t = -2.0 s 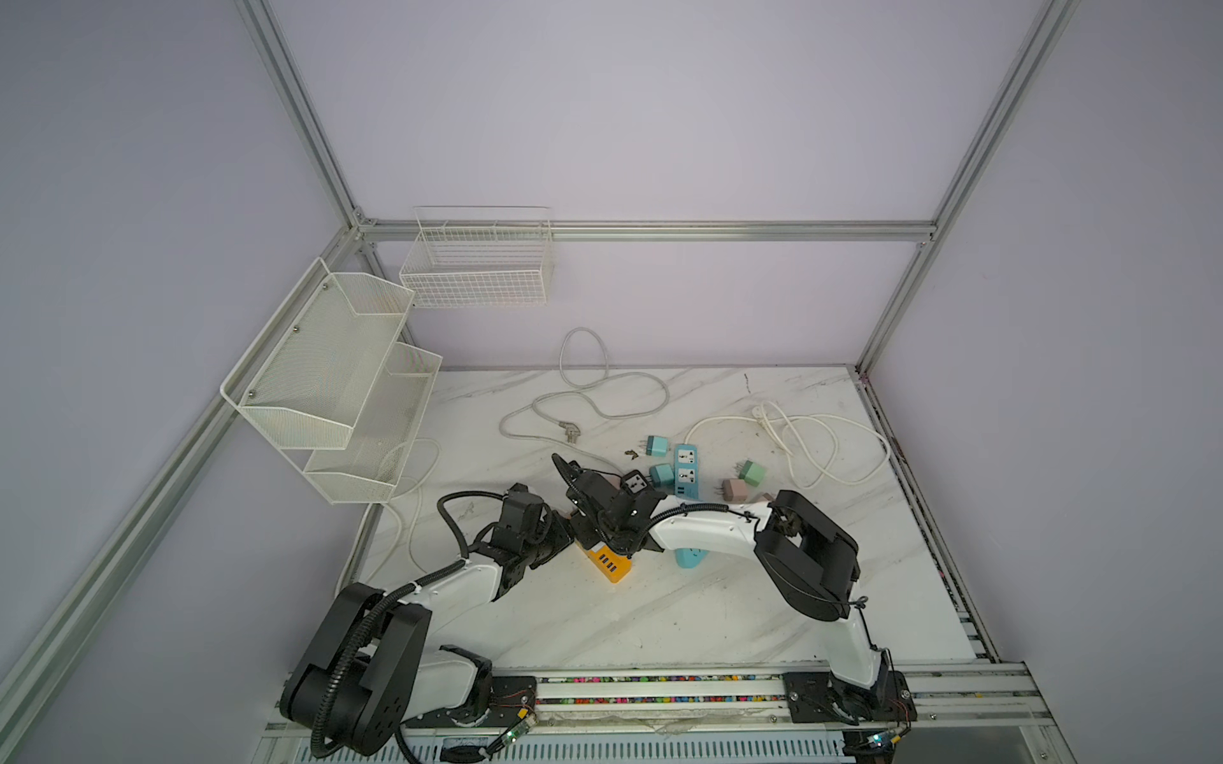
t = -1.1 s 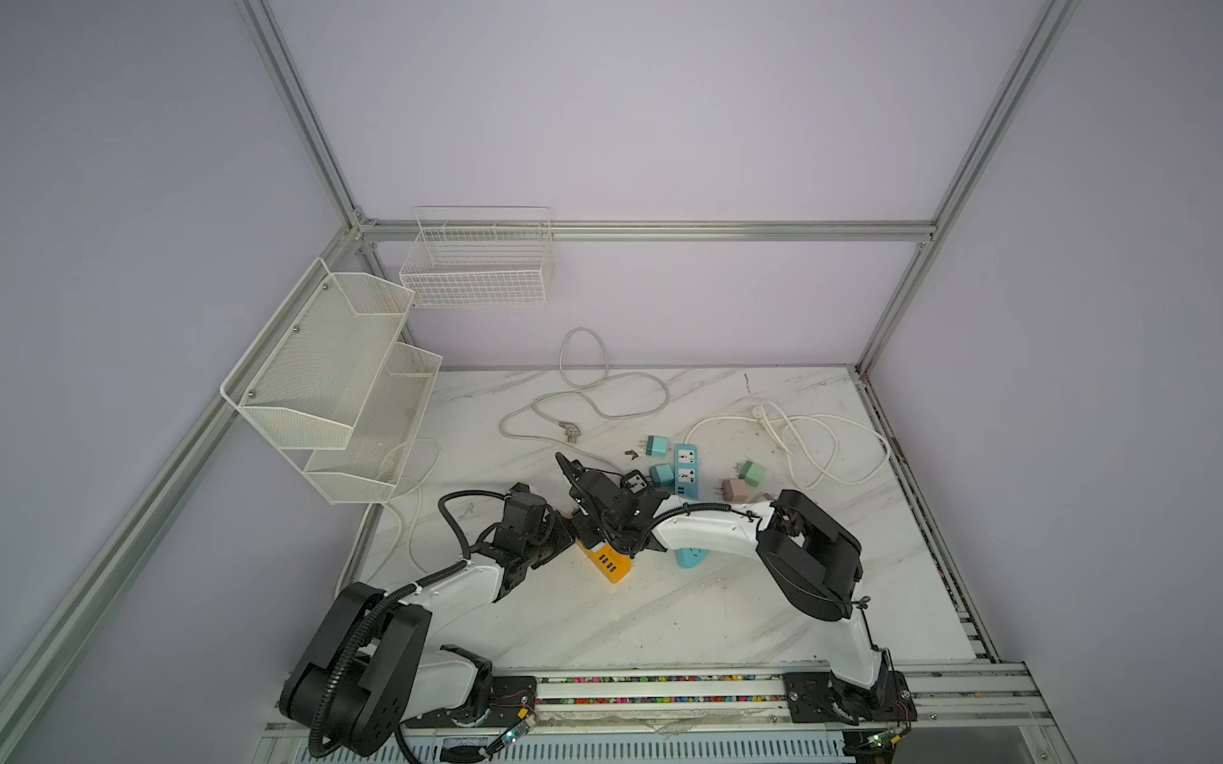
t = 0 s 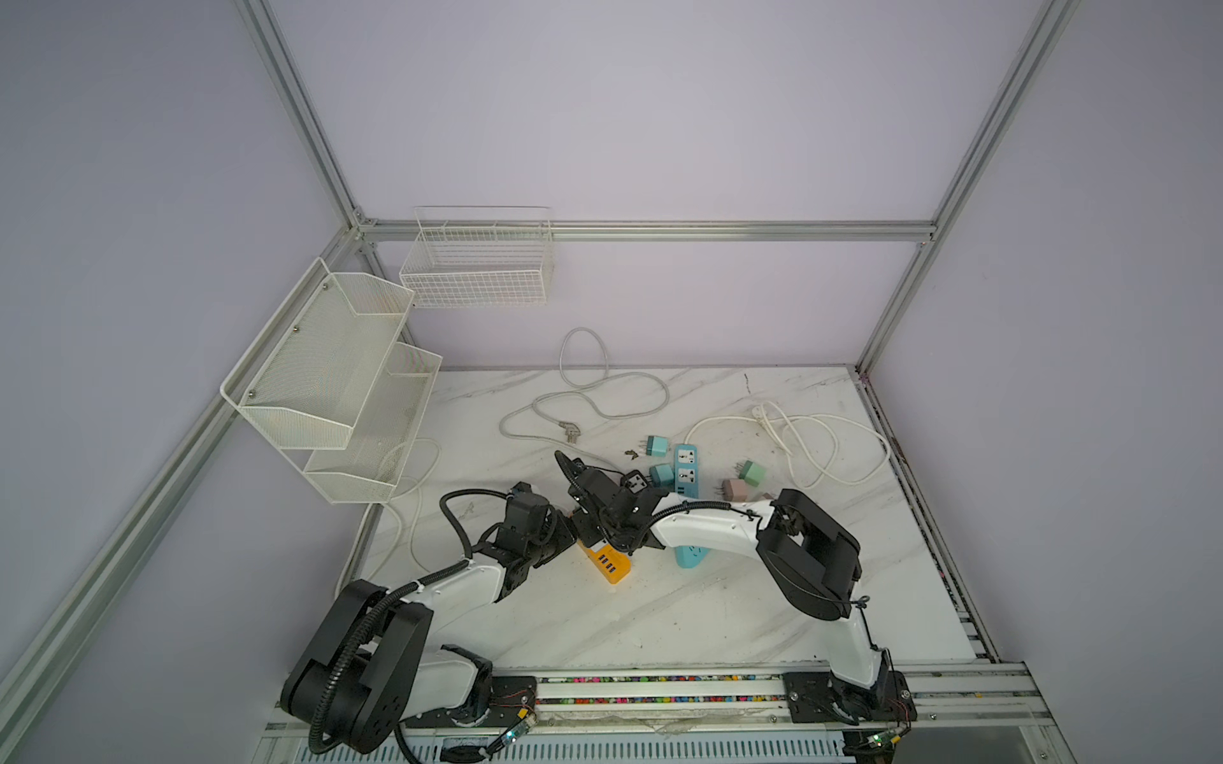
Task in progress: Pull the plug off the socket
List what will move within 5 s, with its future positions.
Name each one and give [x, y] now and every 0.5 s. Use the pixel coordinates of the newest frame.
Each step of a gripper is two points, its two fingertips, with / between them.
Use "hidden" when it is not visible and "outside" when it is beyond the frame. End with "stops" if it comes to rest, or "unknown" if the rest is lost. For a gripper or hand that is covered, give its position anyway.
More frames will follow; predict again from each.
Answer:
green plug adapter: hidden hidden [598, 506] [630, 513] [629, 530] stops
robot's left gripper: [567, 536]/[574, 530] [568, 536]/[575, 530] [566, 535]/[574, 530] [559, 542]/[571, 534] [550, 539]/[567, 529] [546, 541]/[565, 529] [538, 543]/[562, 530] [484, 503]/[532, 482] [430, 487]/[479, 469] [458, 479]/[505, 471] [457, 478]/[504, 470]
robot's right gripper: [575, 522]/[586, 514] [575, 521]/[586, 513] [585, 510]/[597, 504] [622, 514]/[634, 511] [620, 534]/[631, 532] [615, 551]/[625, 549] [603, 530]/[631, 522] [661, 425]/[707, 425] [804, 439]/[850, 457] [782, 439]/[827, 447] [776, 436]/[821, 441]

